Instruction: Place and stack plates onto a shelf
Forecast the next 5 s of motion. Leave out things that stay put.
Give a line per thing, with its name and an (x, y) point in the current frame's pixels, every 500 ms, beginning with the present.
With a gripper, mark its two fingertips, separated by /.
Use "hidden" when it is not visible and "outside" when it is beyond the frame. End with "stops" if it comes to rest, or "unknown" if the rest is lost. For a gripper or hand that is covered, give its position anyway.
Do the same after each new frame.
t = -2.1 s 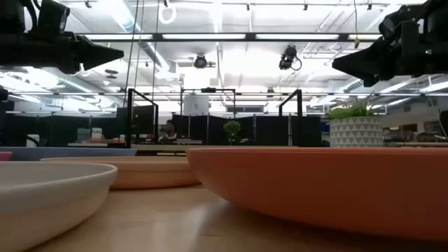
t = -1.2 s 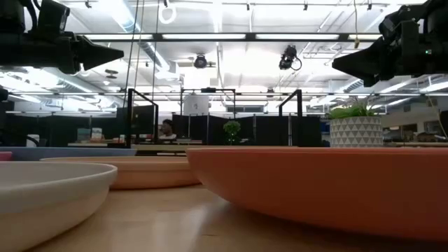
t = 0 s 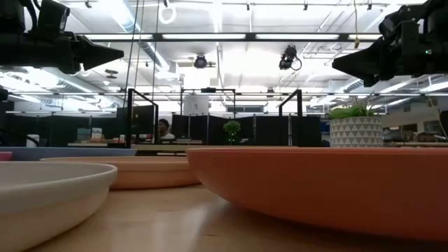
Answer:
robot's left gripper: (123, 54)/(123, 55) (123, 54)/(123, 55) (123, 54)/(123, 55) (123, 53)/(123, 53) (123, 52)/(123, 50) (120, 32)/(118, 29) (130, 44)/(126, 36) (133, 55)/(127, 43) (129, 63)/(122, 51) (134, 62)/(127, 50) (128, 48)/(119, 34)
robot's right gripper: (332, 63)/(331, 66) (332, 63)/(331, 66) (332, 63)/(331, 66) (332, 63)/(331, 66) (333, 49)/(331, 52) (329, 43)/(328, 48) (295, 47)/(294, 49) (276, 57)/(275, 60) (275, 47)/(274, 51) (298, 47)/(296, 53) (310, 62)/(306, 71)

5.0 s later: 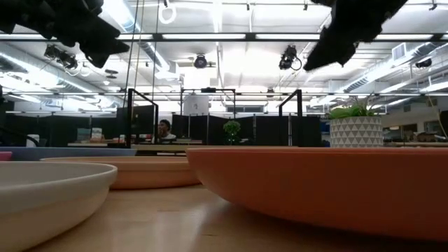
dark green plate: hidden hidden hidden hidden hidden (341, 120) (275, 104) (248, 118) (250, 128) (249, 134) (252, 138)
robot's left gripper: (128, 48)/(119, 34) (127, 53)/(118, 39) (127, 55)/(118, 42) (126, 57)/(117, 44) (125, 58)/(117, 45) (126, 58)/(118, 45) (135, 41)/(129, 28) (134, 43)/(128, 29) (133, 46)/(127, 33) (132, 50)/(126, 37) (130, 54)/(124, 41)
robot's right gripper: (310, 62)/(306, 71) (363, 132)/(357, 129) (387, 148)/(384, 145) (393, 160)/(391, 159) (394, 158)/(394, 158) (359, 99)/(358, 99) (291, 97)/(291, 97) (265, 121)/(264, 121) (260, 126)/(260, 126) (259, 133)/(259, 133) (262, 137)/(261, 136)

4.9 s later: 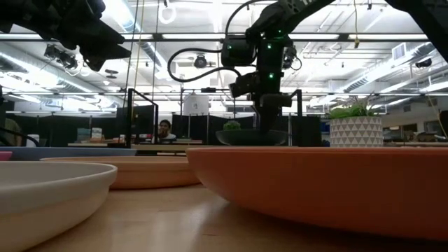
robot's left gripper: (130, 54)/(124, 41) (128, 58)/(122, 46) (121, 73)/(116, 61) (108, 95)/(101, 83) (90, 96)/(81, 82) (87, 96)/(78, 83) (86, 96)/(77, 83) (78, 101)/(66, 90) (80, 100)/(69, 90) (86, 96)/(72, 87) (92, 92)/(79, 82)
robot's right gripper: (262, 137)/(261, 136) (264, 131)/(262, 130) (256, 101)/(254, 101) (256, 91)/(253, 90) (265, 85)/(261, 84) (271, 76)/(266, 75) (268, 71)/(264, 71) (263, 69)/(259, 70) (287, 92)/(281, 94) (404, 98)/(376, 106) outside/(435, 97)

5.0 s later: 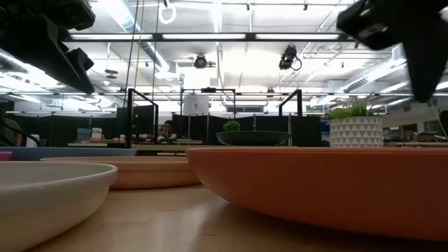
red-orange plate: (357, 189) (357, 189) (359, 189) (351, 189) (354, 184) (356, 179) (353, 167) (313, 92) (281, 88) (253, 106) (249, 116)
robot's left gripper: (92, 92)/(79, 82) (99, 84)/(87, 73) (100, 83)/(88, 72) (101, 82)/(89, 70) (101, 82)/(89, 70) (101, 82)/(89, 70) (104, 81)/(94, 70) (117, 69)/(109, 59) (117, 69)/(110, 57) (115, 72)/(107, 61) (113, 75)/(105, 65)
robot's right gripper: outside/(435, 97) outside outside outside outside outside outside outside (297, 96)/(296, 96) (252, 102)/(252, 102) (250, 119)/(250, 119)

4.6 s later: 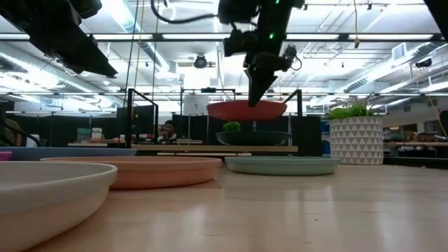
red-orange plate: (247, 110) (249, 118) (251, 125) (253, 133) stops
blue plate: (63, 157) (63, 157) (63, 157) (63, 157) (63, 157) (62, 157) (64, 156) (67, 151) (75, 136) (148, 83) (216, 86)
robot's left gripper: (114, 74)/(107, 63) (113, 75)/(105, 65) (111, 79)/(104, 69) (72, 112)/(65, 102) (37, 158)/(28, 155) (33, 163)/(23, 163) (49, 155)/(32, 156) (45, 172)/(31, 176) (33, 127)/(33, 127) (137, 59)/(137, 59) (201, 93)/(201, 93)
robot's right gripper: (251, 106)/(251, 106) (252, 125)/(252, 125) (253, 120)/(253, 119) (236, 105)/(235, 104) (223, 108)/(220, 105) (240, 112)/(238, 110) (250, 114)/(248, 111) (250, 112)/(248, 110) (254, 114)/(251, 111) (270, 105)/(267, 102) (275, 100)/(271, 98)

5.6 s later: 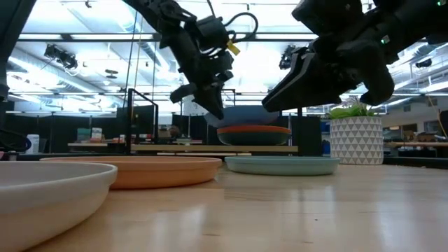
blue plate: (242, 116) (249, 125) (253, 130) stops
robot's left gripper: (223, 118)/(223, 118) (234, 113)/(233, 115) (224, 100)/(218, 102) (149, 108)/(140, 99) (189, 91)/(179, 90) (183, 88)/(180, 80) (189, 57)/(189, 44) (208, 71)/(215, 54) (200, 139)/(206, 137) (162, 172)/(162, 177) (145, 174)/(145, 175)
robot's right gripper: (266, 108)/(264, 105) (261, 112)/(260, 108) (262, 115)/(261, 111) (258, 115)/(256, 111) (262, 120)/(259, 117) (257, 110)/(256, 106) (280, 100)/(277, 97) (296, 105)/(291, 101) (309, 113)/(301, 109) (309, 110)/(301, 106) (315, 111)/(306, 108)

